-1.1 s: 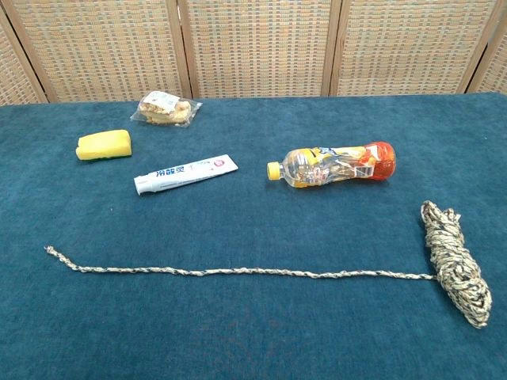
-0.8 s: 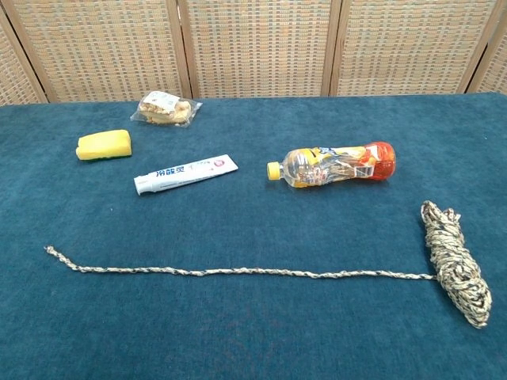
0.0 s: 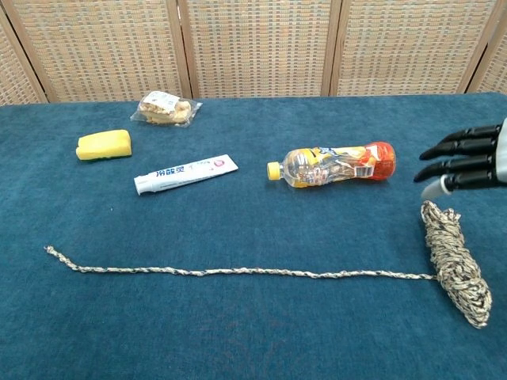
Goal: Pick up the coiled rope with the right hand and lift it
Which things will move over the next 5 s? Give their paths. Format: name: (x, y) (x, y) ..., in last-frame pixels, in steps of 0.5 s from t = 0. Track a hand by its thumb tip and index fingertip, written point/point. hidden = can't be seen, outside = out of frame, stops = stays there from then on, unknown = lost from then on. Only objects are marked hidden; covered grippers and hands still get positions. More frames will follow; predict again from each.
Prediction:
coiled speckled rope: (455, 264) (455, 264) (455, 266) (455, 268) (417, 214) (411, 215) (409, 216) (410, 217) (407, 213) (345, 142) (299, 112)
left robot hand: outside outside outside outside (0, 214)/(24, 165) (48, 264)/(75, 231) (61, 260)/(74, 249) (67, 270)/(77, 260) (66, 267)/(65, 260) (18, 225)/(19, 219) (2, 188)/(2, 182)
right robot hand: (505, 222)/(422, 197) (499, 251)/(415, 238) (483, 252)/(424, 243) (469, 249)/(435, 241) (436, 204)/(406, 187) (430, 203)/(398, 188) (427, 203)/(395, 190) (429, 204)/(397, 190) (427, 203)/(395, 188) (364, 148)/(346, 122) (314, 118)/(305, 96)

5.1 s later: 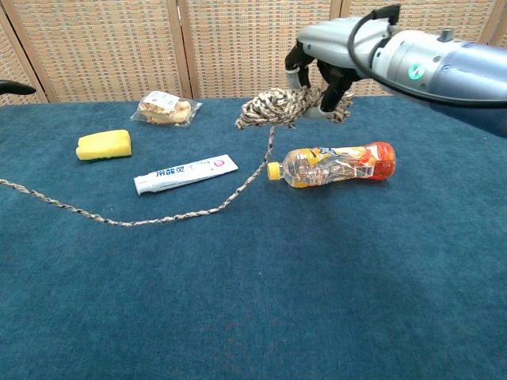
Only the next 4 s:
coiled speckled rope: (290, 108) (242, 132) (216, 147) (212, 138) (209, 126) (251, 67) (301, 12) (302, 19) (288, 22)
left robot hand: (0, 181)/(0, 175) (24, 101)/(24, 94) outside outside outside outside (86, 124)/(85, 118) (55, 143)/(52, 137) (10, 124)/(23, 78)
right robot hand: (305, 113)/(297, 93) (257, 137)/(250, 118) (237, 151)/(226, 132) (230, 144)/(222, 123) (227, 136)/(219, 112) (261, 78)/(256, 55) (303, 20)/(299, 0) (300, 32)/(296, 4) (292, 36)/(288, 7)

